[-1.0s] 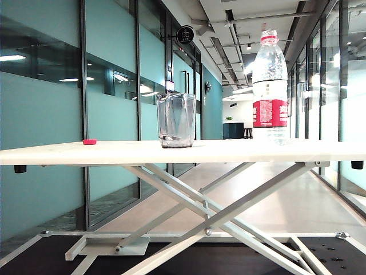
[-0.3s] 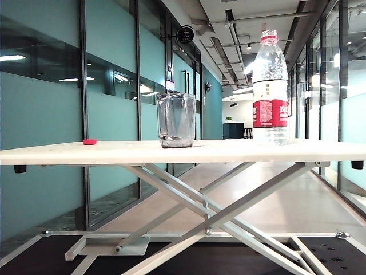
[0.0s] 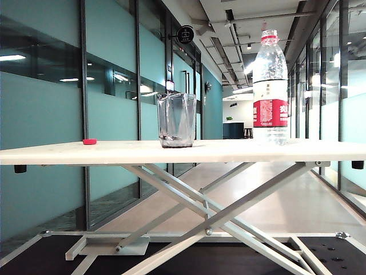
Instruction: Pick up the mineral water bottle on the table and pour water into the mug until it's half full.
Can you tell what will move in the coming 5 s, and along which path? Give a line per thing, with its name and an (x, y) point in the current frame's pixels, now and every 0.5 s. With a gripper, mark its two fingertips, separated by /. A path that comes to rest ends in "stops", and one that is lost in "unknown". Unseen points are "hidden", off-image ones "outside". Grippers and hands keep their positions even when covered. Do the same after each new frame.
clear water bottle with red label: (270, 90) (270, 90) (270, 90) (270, 90) (270, 90) (271, 90) (265, 91) (244, 93) (249, 79) (247, 77) (247, 76)
robot's right gripper: outside (355, 17)/outside (305, 48)/(345, 56) (264, 96)/(296, 101) (253, 107)/(281, 111) (255, 106)/(272, 108) (245, 107)/(258, 106) (241, 115)/(250, 104) (253, 96)/(258, 82) (253, 94)/(254, 78) (253, 92)/(253, 76)

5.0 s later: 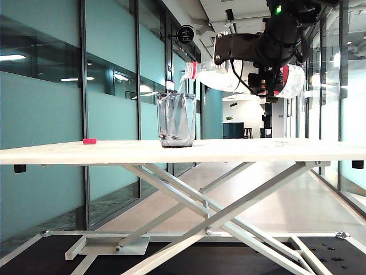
clear water bottle with red label: (247, 76) (250, 76) (252, 72) (252, 70) (241, 68) (241, 72) (249, 88) (250, 91) stops
robot's right gripper: (253, 92)/(253, 76) (258, 92)/(255, 76) (262, 84)/(258, 68) (261, 79)/(257, 63) (244, 84)/(247, 68) (243, 85)/(257, 84) (229, 108)/(256, 112) (251, 75)/(280, 81) (335, 51)/(336, 52) outside outside

